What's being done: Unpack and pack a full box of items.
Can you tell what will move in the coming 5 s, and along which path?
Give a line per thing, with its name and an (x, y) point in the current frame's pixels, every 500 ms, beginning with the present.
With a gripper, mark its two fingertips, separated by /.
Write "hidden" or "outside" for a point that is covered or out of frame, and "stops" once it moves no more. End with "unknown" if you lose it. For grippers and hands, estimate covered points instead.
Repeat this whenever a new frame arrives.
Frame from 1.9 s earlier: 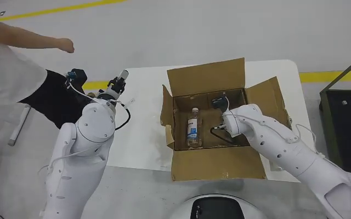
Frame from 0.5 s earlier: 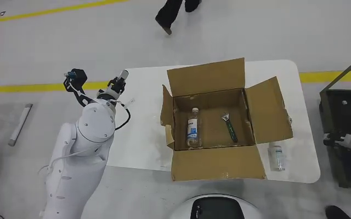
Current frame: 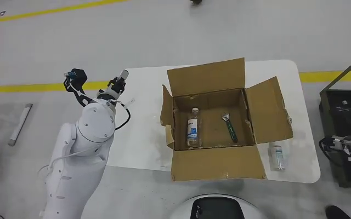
round metal flange: (287, 120) (287, 120) (287, 120) hidden hidden hidden hidden hidden hidden (302, 90) (285, 94)
robot's right gripper: (322, 143)/(323, 143) (304, 121)/(324, 123) (286, 118)/(314, 116) (285, 118)/(302, 116) (281, 120)/(297, 118) (279, 119)/(295, 118) (279, 120)/(294, 118) (280, 120)/(290, 119) (283, 113)/(289, 113) (313, 79)/(314, 83) (279, 88)/(280, 88)

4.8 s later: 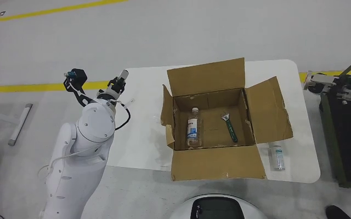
round metal flange: (310, 83) (248, 111) (228, 120) (223, 120) (219, 119) hidden hidden hidden hidden (217, 117) (217, 117)
robot's right gripper: (310, 78)/(308, 81) (240, 112)/(244, 109) (226, 123)/(230, 120) (224, 124)/(229, 121) (217, 116)/(221, 113) (217, 114)/(221, 111) (217, 114)/(222, 112) (216, 115)/(221, 113) (214, 117)/(223, 112) (211, 109)/(224, 103) (284, 88)/(285, 88)

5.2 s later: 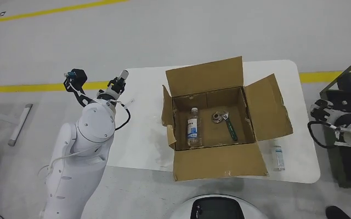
small spray bottle: (278, 155) (278, 155) (278, 155) (278, 155) (278, 155) (278, 155) (278, 154) (279, 153) (304, 136) (295, 120) (266, 110)
robot's right gripper: (310, 106)/(311, 106) (317, 139)/(318, 139) (295, 145)/(300, 146) (275, 149)/(295, 150) (265, 152)/(289, 152) (265, 153)/(287, 153) (267, 152)/(285, 152) (271, 151)/(281, 151) (292, 133)/(302, 136) (333, 103)/(338, 106) (249, 105)/(256, 104)

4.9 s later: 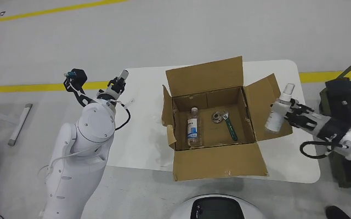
small spray bottle: (279, 109) (212, 114) (210, 122) (209, 122) stops
robot's left gripper: (106, 95)/(128, 71) (106, 95)/(128, 71) (106, 95)/(128, 71) (106, 95)/(128, 71) (106, 95)/(128, 71) (106, 95)/(128, 71) (106, 95)/(128, 71) (106, 95)/(128, 71) (111, 98)/(131, 75) (145, 114)/(151, 112) (152, 114)/(152, 114)
robot's right gripper: (270, 106)/(276, 105) (205, 114)/(213, 111) (203, 122)/(211, 120) (194, 121)/(217, 116) (233, 92)/(237, 90) (275, 89)/(275, 89) (320, 80)/(320, 80) (250, 106)/(250, 106) (232, 118)/(232, 118) (242, 106)/(242, 106) (275, 85)/(275, 85)

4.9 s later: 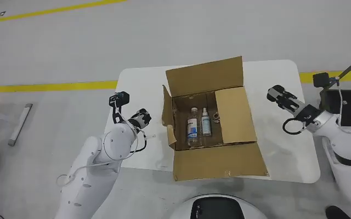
cardboard box: (213, 120) (213, 120) (213, 120) (213, 123) (213, 126) (214, 128) (214, 128) (214, 128) (214, 128) (214, 127) (213, 121)
robot's left gripper: (148, 113)/(149, 113) (179, 116)/(179, 116) (191, 120)/(191, 120) (187, 118)/(187, 118) (162, 118)/(177, 120) (142, 121)/(172, 124) (140, 125)/(172, 138) (136, 133)/(167, 148) (142, 146)/(166, 171) (159, 139)/(182, 169) (151, 118)/(179, 141)
robot's right gripper: (267, 90)/(267, 90) (271, 73)/(271, 74) (251, 62)/(251, 62) (235, 69)/(236, 69) (237, 76)/(237, 75) (233, 100)/(233, 100) (231, 105)/(231, 105) (229, 105)/(229, 105) (229, 105)/(229, 105) (229, 105)/(229, 104) (247, 84)/(247, 84)

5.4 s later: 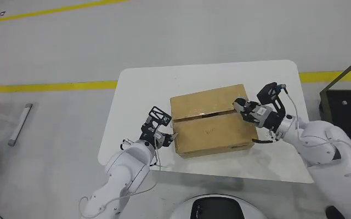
robot's left gripper: (149, 116)/(178, 136) (146, 116)/(175, 136) (132, 118)/(162, 136) (137, 120)/(166, 137) (147, 118)/(174, 134) (147, 110)/(177, 124) (145, 106)/(176, 119) (154, 92)/(186, 109) (171, 83)/(201, 104) (201, 80)/(228, 108) (220, 77)/(245, 108)
robot's right gripper: (231, 104)/(232, 103) (222, 111)/(223, 111) (220, 114)/(220, 114) (222, 113)/(222, 113) (222, 113)/(223, 113) (220, 113)/(220, 113) (219, 113)/(219, 113) (220, 112)/(221, 112) (251, 91)/(252, 91) (282, 88)/(282, 88) (290, 91)/(291, 90)

